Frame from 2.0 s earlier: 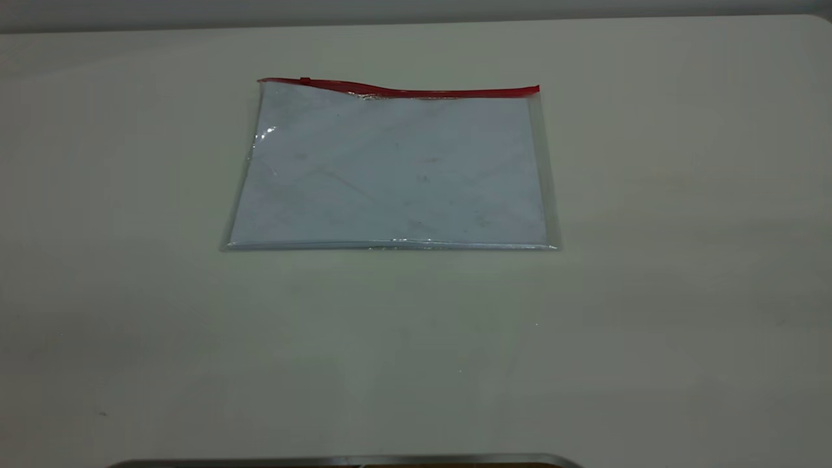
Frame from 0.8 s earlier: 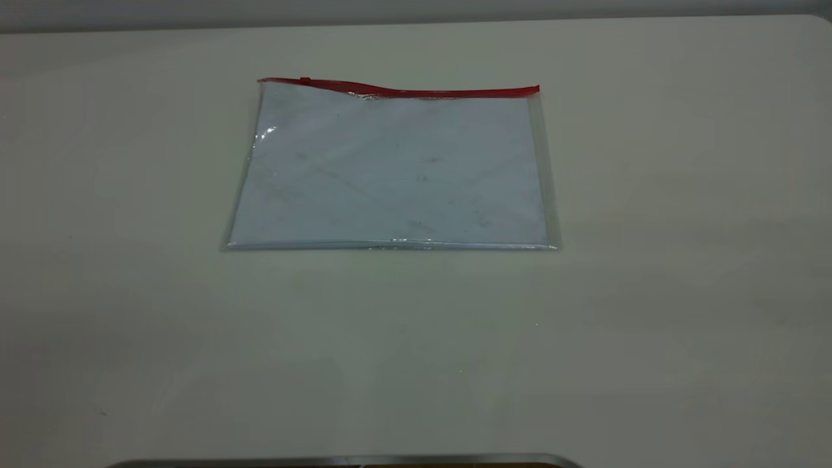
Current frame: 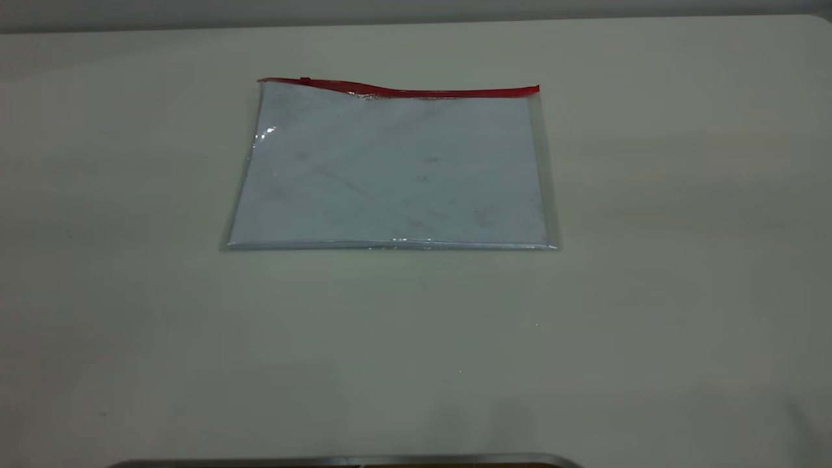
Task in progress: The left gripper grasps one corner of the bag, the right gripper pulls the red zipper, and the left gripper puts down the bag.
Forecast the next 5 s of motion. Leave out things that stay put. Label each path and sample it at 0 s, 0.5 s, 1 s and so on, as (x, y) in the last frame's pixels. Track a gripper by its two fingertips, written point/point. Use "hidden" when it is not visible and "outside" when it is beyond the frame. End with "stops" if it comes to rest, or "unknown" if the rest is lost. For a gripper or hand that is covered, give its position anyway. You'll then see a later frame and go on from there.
clear plastic bag with red zipper: (394, 168) (394, 168) (394, 167) (394, 167) (394, 166) (389, 143) (391, 138) (402, 160) (411, 178) (415, 178) (421, 182)
robot's left gripper: outside outside (124, 49)/(163, 30) (231, 105)/(260, 92) (282, 113)/(310, 102) (306, 93)/(308, 92) (320, 13)/(321, 13) (364, 48)/(364, 49) (378, 54)/(379, 56) (380, 53)/(381, 54) (387, 48)/(388, 50)
robot's right gripper: outside outside outside (585, 17)/(629, 14) (582, 19)/(625, 16) outside outside outside (402, 6)/(415, 21) (402, 6)/(411, 15) (398, 10)/(400, 12)

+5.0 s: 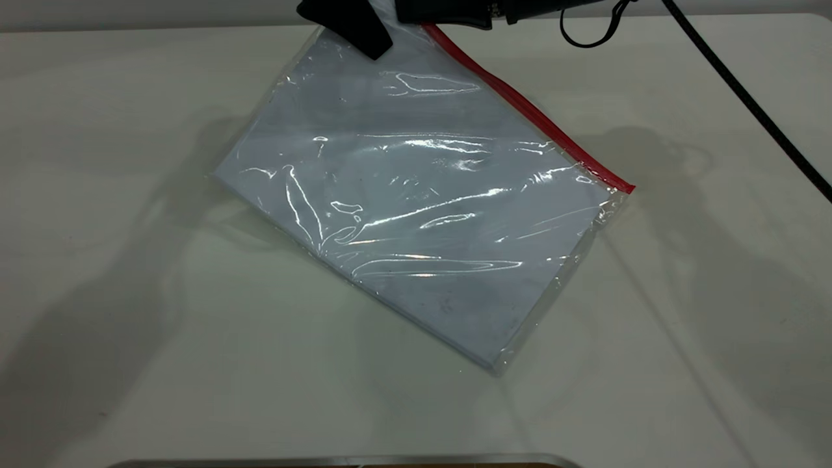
clear plastic bag with red zipper: (421, 182) (421, 178) (385, 133) (343, 103) (329, 90) (337, 75) (357, 41) (376, 7) (363, 9) (376, 127) (412, 206)
robot's left gripper: (387, 49)/(388, 50) (384, 35)/(384, 36) outside outside outside outside outside outside outside outside (404, 56)/(413, 41)
robot's right gripper: (399, 10)/(400, 11) (400, 3)/(401, 4) outside outside outside (442, 2)/(443, 2) (496, 100)/(497, 99) (514, 129)/(517, 128) (519, 21)/(531, 27) outside outside

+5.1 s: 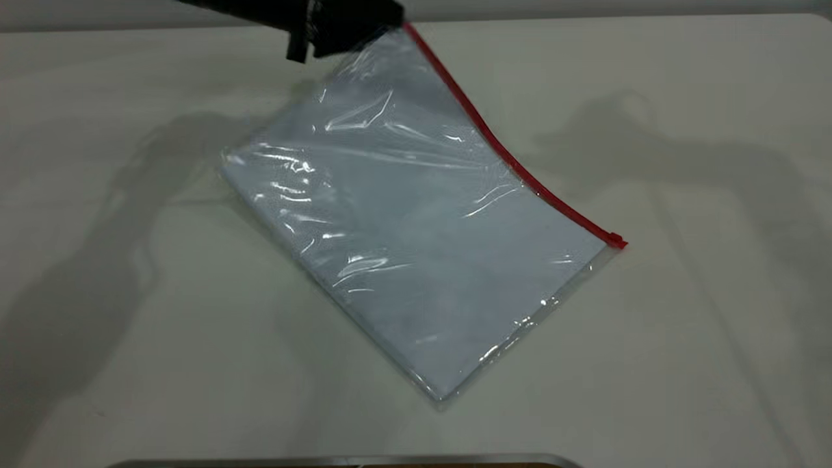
clear plastic bag with red zipper: (419, 216) (422, 227) (426, 238) stops
robot's left gripper: (396, 47)/(406, 24) outside outside outside outside outside outside stops

